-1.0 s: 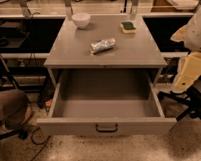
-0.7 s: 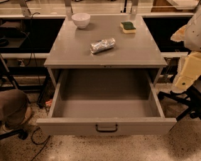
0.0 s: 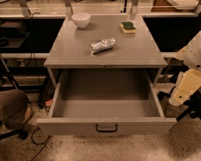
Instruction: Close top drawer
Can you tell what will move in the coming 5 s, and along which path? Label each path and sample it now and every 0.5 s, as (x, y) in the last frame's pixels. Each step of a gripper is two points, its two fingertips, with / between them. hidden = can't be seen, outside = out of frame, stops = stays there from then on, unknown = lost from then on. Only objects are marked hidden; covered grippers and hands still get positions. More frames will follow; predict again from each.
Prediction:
gray drawer with black handle: (106, 102) (106, 102) (106, 102) (106, 102) (106, 102) (106, 102) (106, 102) (106, 100) (106, 96) (106, 91) (105, 87)
robot gripper with yellow fingers: (176, 103)/(171, 101) (173, 112)/(168, 109) (171, 121)/(167, 118) (170, 139)/(165, 136) (160, 150)/(156, 146) (156, 147)/(153, 143) (155, 145)/(151, 141) (149, 134)/(146, 131) (144, 126)/(141, 122) (138, 117)/(135, 113) (134, 110)/(131, 107)

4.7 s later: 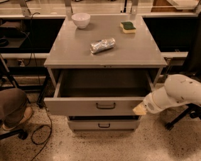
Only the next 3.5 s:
gray drawer with black handle: (106, 89) (105, 86) (105, 84) (105, 81) (105, 80) (105, 80) stops
robot gripper with yellow fingers: (136, 114)/(133, 110) (133, 109)/(130, 105) (134, 103)/(131, 100) (137, 98)/(135, 94) (139, 95)/(137, 91) (139, 94)/(137, 90) stops

